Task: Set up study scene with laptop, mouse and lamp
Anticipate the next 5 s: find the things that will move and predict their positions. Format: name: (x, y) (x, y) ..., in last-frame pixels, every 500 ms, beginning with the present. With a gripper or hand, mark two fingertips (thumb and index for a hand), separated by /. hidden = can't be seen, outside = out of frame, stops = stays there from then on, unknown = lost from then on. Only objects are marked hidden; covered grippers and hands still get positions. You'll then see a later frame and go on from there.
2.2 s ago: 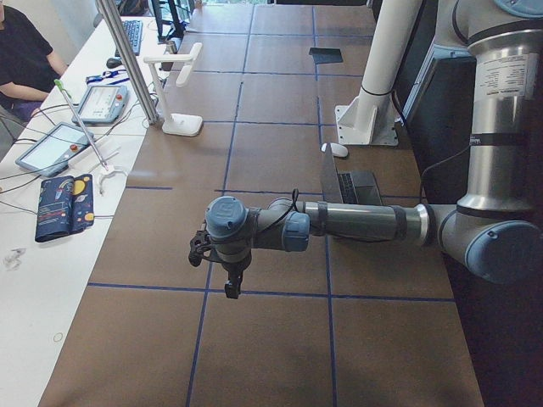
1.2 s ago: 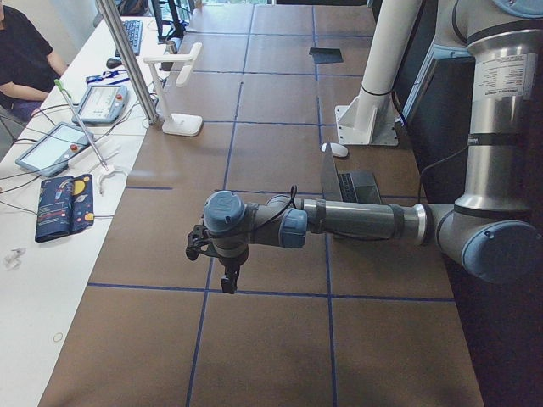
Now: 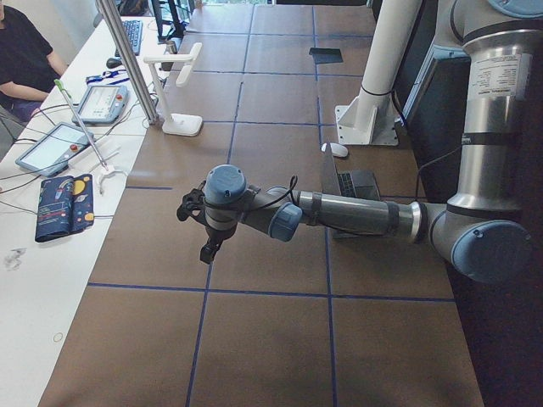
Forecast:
grey open laptop: (351, 200) (351, 200) (351, 200) (351, 200) (351, 200) (351, 200) (349, 199) (347, 199) (340, 196) (318, 184) (290, 170)
robot's left gripper: (210, 249)/(227, 225) (227, 198)/(248, 182) (270, 168)/(293, 156) (303, 160)/(327, 150) (321, 168)/(344, 159) (325, 173)/(347, 165) (327, 174)/(342, 168) (321, 174)/(323, 174) (316, 170)/(317, 170) (290, 152)/(291, 152) (260, 131)/(261, 131)

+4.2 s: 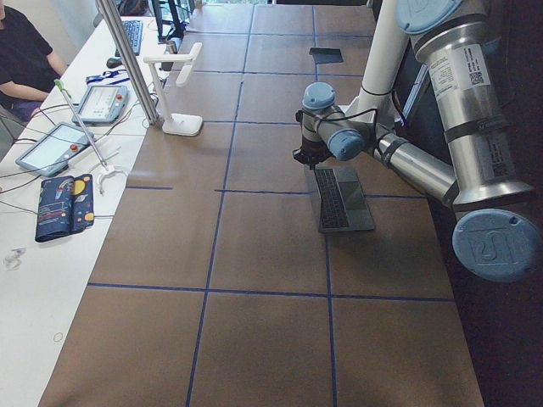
grey open laptop: (337, 194) (309, 180) (281, 165) (258, 152) (247, 143) (235, 133) stops
robot's left gripper: (311, 167)/(312, 167) (280, 144)/(281, 144) (251, 127)/(252, 127) (231, 113)/(232, 113) (216, 101)/(217, 102) (211, 100)/(214, 101) (204, 98)/(222, 99) (210, 122)/(234, 118) (230, 167)/(248, 154) (244, 216)/(259, 197) (249, 230)/(260, 209)
robot's right gripper: (271, 3)/outside (272, 4)/outside (272, 4)/outside (272, 5)/outside (272, 5)/outside (272, 6)/outside (272, 6)/outside (271, 7)/(270, 1) (269, 13)/(267, 7) (274, 25)/(273, 20) (301, 26)/(300, 21)

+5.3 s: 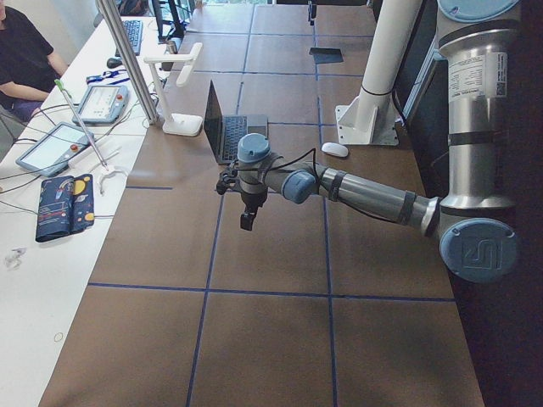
black mouse pad: (326, 55) (326, 55) (326, 55) (326, 55) (325, 57) (323, 60) (314, 65) (292, 75) (268, 88) (251, 98) (247, 98)
robot's right gripper: (312, 26)/(311, 23) (316, 34)/(314, 30) (317, 45)/(316, 40) (320, 52)/(318, 47) (319, 53)/(319, 51) (318, 52)/(318, 52) (307, 59)/(307, 59) (285, 67)/(285, 67) (261, 78)/(261, 78) (243, 90)/(243, 90) (238, 87)/(238, 87)

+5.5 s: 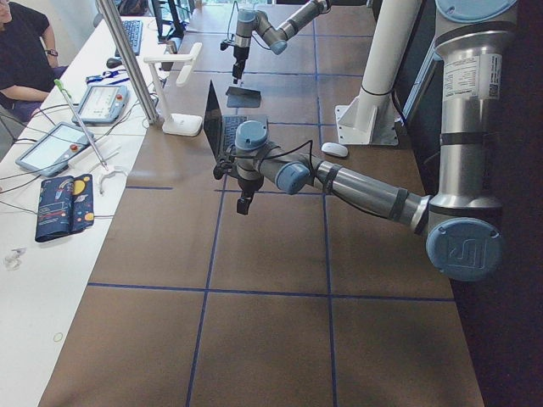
white computer mouse: (334, 150) hidden hidden (334, 150) (334, 150) (334, 150) (334, 150) (334, 150) (333, 148) (332, 146) (324, 139)
reacher stick with green handle: (88, 136) (88, 136) (88, 136) (88, 136) (88, 136) (49, 86) (8, 37) (2, 38) (4, 40) (7, 43) (8, 44)
hand on the left: outside outside outside (42, 68)/(47, 72) (57, 75)/(61, 80) (46, 63)/(51, 70) (26, 47)/(34, 54) (12, 42)/(22, 49) (22, 54)/(32, 60) (33, 65)/(41, 71) (39, 72)/(47, 78)
robot's left gripper: (246, 213)/(256, 192) (252, 178)/(261, 158) (275, 159)/(282, 141) (307, 158)/(312, 142) (330, 154)/(334, 139) (336, 154)/(340, 139) (336, 154)/(340, 140) (336, 156)/(340, 142) (336, 158)/(340, 145) (336, 156)/(339, 146) (328, 148)/(331, 139)
robot's right gripper: (237, 84)/(240, 80) (235, 63)/(237, 56) (244, 37)/(242, 29) (268, 14)/(264, 6) (284, 6)/outside stops

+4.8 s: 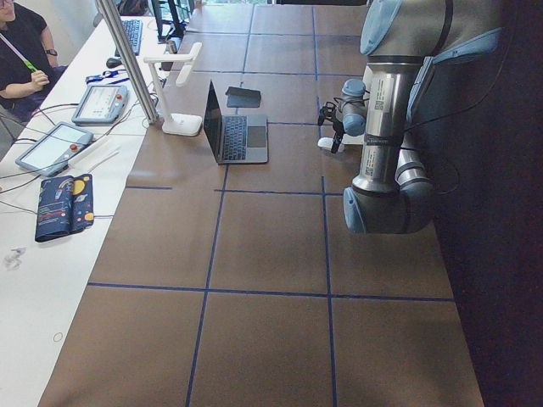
white computer mouse: (331, 145) (311, 127) (292, 109) (272, 94) (252, 86) (248, 90) (246, 92) (246, 92) (246, 92) (246, 92) hidden
hand on the left: (40, 72)/(48, 79) (38, 71)/(46, 77) (36, 70)/(44, 76) (35, 70)/(43, 75) (36, 71)/(44, 77) (37, 71)/(45, 77) (38, 72)/(45, 77) (39, 74)/(47, 78) (42, 78)/(49, 82) (44, 82)/(51, 85) (44, 84)/(51, 87)
robot's left gripper: (333, 152)/(336, 142) (316, 137)/(319, 127) (298, 116)/(301, 106) (275, 100)/(277, 92) (257, 94)/(259, 85) (249, 97)/(251, 89) (250, 92)/(253, 80) (251, 85)/(254, 73) (256, 95)/(260, 82) (262, 122)/(270, 109) (247, 159)/(259, 144)

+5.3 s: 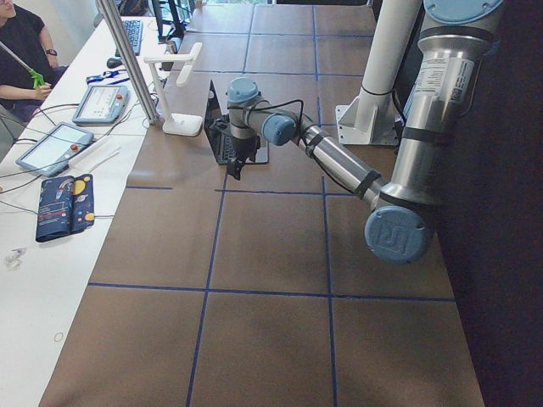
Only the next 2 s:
reacher stick with green handle: (10, 53) (41, 39) (62, 31) (65, 33) (68, 36)
hand on the right: (48, 65)/(53, 69) (53, 64)/(58, 69) (58, 64)/(62, 70) (60, 66)/(64, 71) (62, 69)/(65, 72)
robot's left gripper: (235, 190)/(249, 173) (231, 257)/(246, 234) (256, 303)/(265, 273) (263, 317)/(269, 285) (267, 322)/(272, 290)

